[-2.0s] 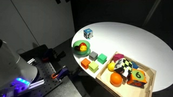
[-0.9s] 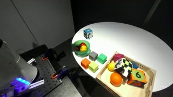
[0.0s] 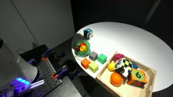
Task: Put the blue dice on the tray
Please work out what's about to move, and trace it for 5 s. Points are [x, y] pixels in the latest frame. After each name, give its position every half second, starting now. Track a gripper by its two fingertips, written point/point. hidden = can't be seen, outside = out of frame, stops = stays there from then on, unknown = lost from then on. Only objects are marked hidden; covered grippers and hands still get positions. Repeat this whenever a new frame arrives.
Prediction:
gripper: outside outside outside [82, 2]/[74, 1] [83, 2]/[74, 1] [84, 6]/[76, 5] [87, 12]/[79, 10] [89, 15]/[82, 13] [90, 21]/[83, 18] [90, 26]/[84, 23] [91, 30]/[85, 26]

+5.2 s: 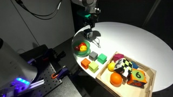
gripper: [91, 31]/[85, 27] [91, 32]/[86, 28] [90, 31]/[85, 28] [90, 32]/[85, 28] [90, 32]/[85, 29] [91, 32]/[86, 29] [91, 33]/[86, 30] [91, 33]/[86, 30] [92, 34]/[86, 30] stops

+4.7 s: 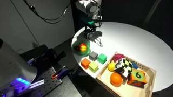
blue patterned dice: [88, 34] [89, 34] [91, 34] [93, 34] [95, 33] [98, 33] [100, 32] [103, 35] [105, 38] [108, 43] [109, 50]
gripper: [92, 35]/[86, 31] [91, 34]/[87, 32] [90, 34]/[89, 33] [92, 33]/[91, 33] [95, 31]/[94, 31] [97, 30]/[96, 30] [100, 31]/[99, 30] [102, 33]/[102, 32] [105, 36]/[104, 35] [108, 41]/[108, 40] [109, 47]/[109, 46]

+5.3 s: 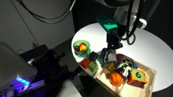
blue patterned dice: [109, 55] [109, 57] [109, 57] [110, 59] [113, 64] [115, 67] [107, 71] [107, 73] stops
gripper: [109, 52]/[108, 51] [109, 54]/[108, 53] [109, 54]/[108, 53] [110, 56]/[109, 54] [113, 60]/[113, 59] [116, 65]/[114, 61] [120, 69]/[114, 57] [120, 68]/[114, 55] [118, 63]/[111, 51] [115, 60]/[106, 50] [108, 58]/[97, 51]

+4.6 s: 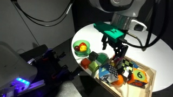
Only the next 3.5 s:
gripper: [114, 60]/[104, 50] [106, 58]/[96, 51] [96, 53]/[87, 46] [89, 42]/[81, 36] [85, 34]/[77, 28] [81, 30]/[74, 24] [78, 23]/[71, 17] [78, 22]/[71, 16]

